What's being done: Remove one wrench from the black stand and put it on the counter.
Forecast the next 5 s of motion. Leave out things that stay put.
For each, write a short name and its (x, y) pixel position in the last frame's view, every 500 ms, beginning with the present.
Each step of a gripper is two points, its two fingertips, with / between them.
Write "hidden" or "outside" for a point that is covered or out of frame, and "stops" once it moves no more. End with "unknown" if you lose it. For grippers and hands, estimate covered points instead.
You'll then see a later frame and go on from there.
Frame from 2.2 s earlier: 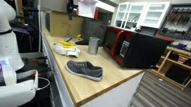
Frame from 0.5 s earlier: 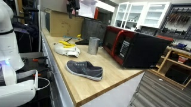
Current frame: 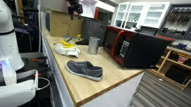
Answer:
gripper: (80, 19)/(73, 20) (84, 23)/(77, 22) (85, 23)/(77, 23) (84, 27)/(76, 27) (85, 30)/(78, 30) (86, 32)/(79, 31) (86, 34)/(79, 33) (85, 36)/(79, 35) (86, 35)/(79, 35) (84, 36)/(79, 36) (83, 37)/(82, 36)

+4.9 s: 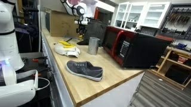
large yellow T-handle wrench: (81, 37) (80, 37) (81, 36) (80, 36) (78, 37) (77, 37) (76, 37) (76, 37) (76, 37) (77, 37) (81, 35)
small yellow T-handle wrench: (81, 39) (81, 39) (81, 37) (80, 37) (78, 38) stops
gripper: (83, 37)/(81, 36) (83, 36)/(82, 36) (83, 35)/(82, 35) (82, 34)/(81, 34) (80, 36)/(79, 36) (80, 37)/(76, 36) (80, 37)/(76, 36) (78, 37)/(77, 36) (78, 37)/(76, 36) (79, 36)/(78, 35) (82, 33)/(81, 33)

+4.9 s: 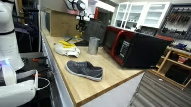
large yellow T-handle wrench: (81, 35) (82, 32) (81, 29) (74, 26) (69, 28) (66, 32) (64, 36) (71, 45) stops
gripper: (82, 34)/(80, 34) (83, 31)/(82, 31) (83, 26)/(82, 26) (77, 24)/(75, 23) (71, 27)/(70, 26) (69, 32)/(68, 30) (67, 36)/(66, 34) (73, 40)/(70, 37) (80, 38)/(73, 35) (80, 32)/(73, 31) (84, 33)/(76, 32)

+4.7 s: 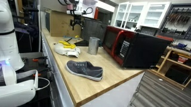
gripper: (81, 31)/(74, 30) (86, 34)/(79, 33) (90, 40)/(84, 39) (89, 43)/(87, 42) (89, 45)/(89, 45) (89, 45)/(89, 45) (90, 43)/(90, 43) (87, 44)/(87, 44) (82, 44)/(82, 44) (79, 43)/(79, 43) (80, 42)/(80, 42)

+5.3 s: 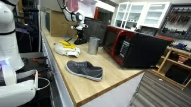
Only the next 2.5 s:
gripper: (80, 42)/(80, 42) (83, 37)/(80, 36) (84, 32)/(78, 31) (83, 30)/(76, 28) (82, 28)/(75, 27) (81, 25)/(74, 23)

